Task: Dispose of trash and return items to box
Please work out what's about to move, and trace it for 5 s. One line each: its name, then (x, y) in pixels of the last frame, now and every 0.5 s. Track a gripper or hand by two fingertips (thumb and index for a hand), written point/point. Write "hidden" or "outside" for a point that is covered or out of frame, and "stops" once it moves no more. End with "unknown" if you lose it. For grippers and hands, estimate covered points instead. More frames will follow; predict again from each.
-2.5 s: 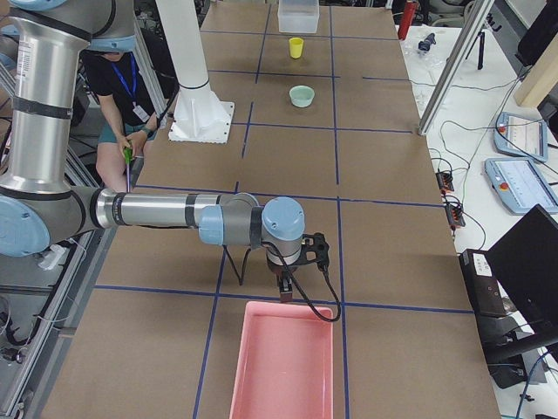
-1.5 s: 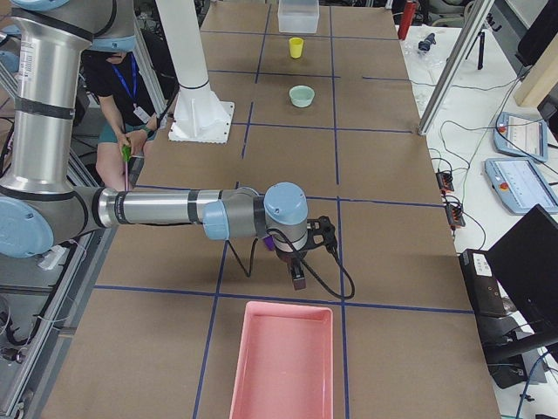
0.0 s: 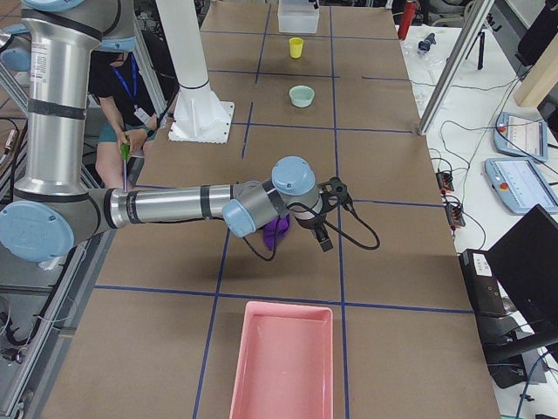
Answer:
yellow cup: (296, 47) (296, 47) (296, 47) (296, 39) (295, 31) (295, 21) (295, 10) (295, 1) (294, 4) (291, 12) (290, 18)
hand on the left: (127, 144)/(123, 152) (127, 143)/(122, 151) (127, 142)/(122, 150) (127, 138)/(122, 145) (127, 133)/(122, 141) (125, 125)/(120, 133) (122, 115)/(117, 124) (117, 108)/(114, 117) (111, 116)/(107, 124) (113, 112)/(110, 121) (114, 110)/(112, 118)
hand on the right: (128, 142)/(130, 155) (128, 141)/(129, 154) (127, 141)/(127, 153) (125, 141)/(125, 153) (123, 141)/(122, 154) (120, 136)/(120, 149) (116, 129)/(118, 142) (112, 122)/(115, 134) (110, 119)/(109, 128) stops
robot's left gripper: (320, 8)/(314, 15) (306, 29)/(304, 33) (300, 39)/(298, 43) (297, 44)/(297, 45) (296, 36)/(296, 36) (302, 12)/(301, 12) outside outside (295, 4)/(295, 5) (292, 12)/(292, 12) (293, 14)/(291, 15)

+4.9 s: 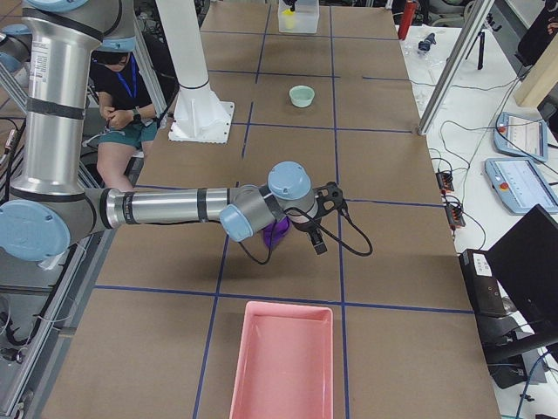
purple cloth: (269, 226) (269, 226) (269, 226) (269, 226) (269, 226) (269, 226) (281, 232) (303, 245) (304, 286) (290, 347) (286, 366)
hand on the left: (114, 109)/(112, 118) (115, 113)/(113, 121) (116, 117)/(114, 125) (117, 120)/(114, 127) outside outside outside (134, 141)/(130, 148) stops
hand on the right: (111, 116)/(110, 127) (112, 119)/(112, 129) (113, 121)/(114, 132) (115, 126)/(117, 136) (119, 137)/(122, 147) (124, 148)/(127, 158) (126, 153)/(130, 163) stops
robot's left gripper: (292, 14)/(291, 15) (296, 13)/(293, 15) (307, 6)/(299, 12) (316, 0)/(306, 7) outside/(310, 6) outside/(311, 6) outside/(311, 6) outside/(312, 5) outside/(313, 5) outside/(319, 3) (331, 6)/(326, 13)
robot's right gripper: (310, 222)/(321, 248) (310, 221)/(322, 247) (313, 209)/(324, 234) (302, 186)/(308, 209) (279, 197)/(286, 217) (265, 208)/(273, 223) (274, 219)/(275, 221) (300, 229)/(301, 230) (327, 268)/(329, 269) (292, 328)/(300, 338) (303, 292)/(311, 325)

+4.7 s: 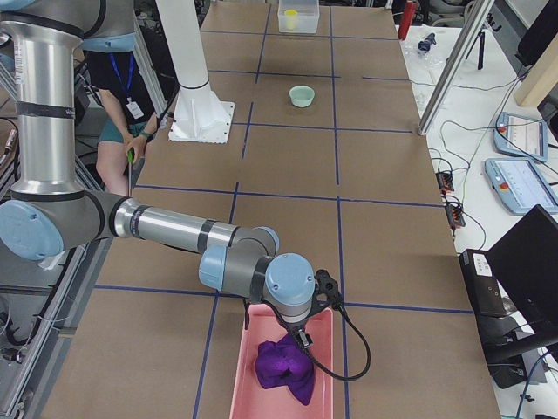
pale green bowl: (302, 96) (302, 96) (302, 96) (302, 96) (306, 83) (311, 69) (317, 48) (330, 8) hidden hidden hidden
robot's left gripper: outside/(322, 3) (330, 13)/(326, 19) (317, 50)/(318, 56) (302, 78)/(305, 84) (297, 89)/(298, 93) (300, 83)/(300, 83) (319, 40)/(319, 40) outside outside outside outside
robot's right gripper: (289, 317)/(299, 338) (309, 283)/(317, 317) (313, 276)/(320, 309) (311, 277)/(319, 309) (311, 277)/(319, 310) (311, 277)/(319, 310) (311, 277)/(319, 310) (311, 277)/(319, 310) (311, 277)/(319, 309) stops

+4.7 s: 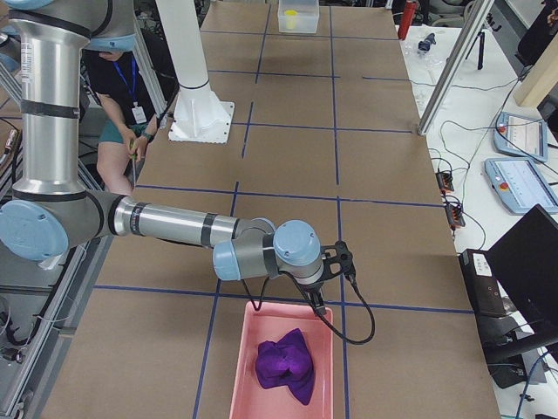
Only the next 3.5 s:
robot's left gripper: outside outside outside outside outside outside/(305, 0) outside/(300, 2) outside/(299, 2)
robot's right gripper: (311, 275)/(320, 307) (311, 273)/(320, 304) (311, 272)/(320, 304) (313, 271)/(323, 302) (311, 281)/(320, 312) (299, 286)/(305, 317) stops

